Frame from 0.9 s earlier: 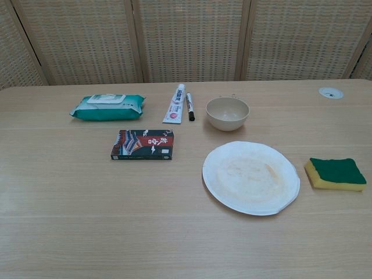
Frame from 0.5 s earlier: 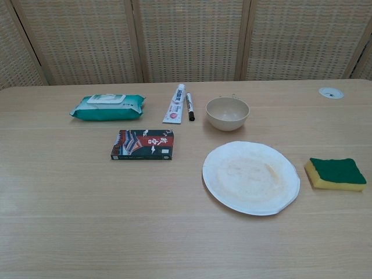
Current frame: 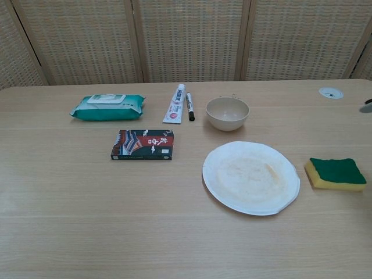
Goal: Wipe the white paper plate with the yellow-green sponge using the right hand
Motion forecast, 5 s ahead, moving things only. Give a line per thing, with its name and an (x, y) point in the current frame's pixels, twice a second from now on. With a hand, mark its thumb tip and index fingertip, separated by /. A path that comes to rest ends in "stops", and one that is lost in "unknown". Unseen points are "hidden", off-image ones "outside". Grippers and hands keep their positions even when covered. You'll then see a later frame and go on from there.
yellow-green sponge: (335, 174) (335, 174) (334, 172) (326, 163) (294, 143) (258, 141) (256, 159) (259, 167) (265, 161) (276, 167) (271, 162)
right robot hand: (371, 166)/(360, 110) (355, 188)/(310, 137) (338, 186)/(304, 150) (318, 170)/(300, 152) (285, 146)/(271, 134) (249, 143)/(236, 132) (247, 161)/(235, 152) (252, 173)/(241, 166) (257, 166)/(246, 158) (269, 173)/(257, 166) (263, 167)/(252, 159)

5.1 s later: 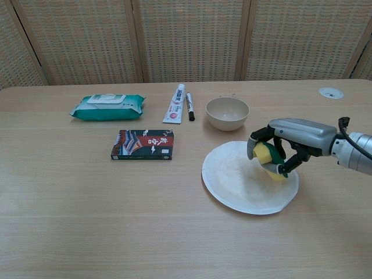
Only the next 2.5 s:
yellow-green sponge: (270, 161) (274, 180) (260, 156) (255, 164) (255, 154) (297, 134)
right robot hand: (262, 166)/(251, 158) (269, 191)/(253, 183) (251, 161)/(239, 155) (245, 171)/(234, 164) (245, 160)/(235, 154) (286, 139)/(276, 134)

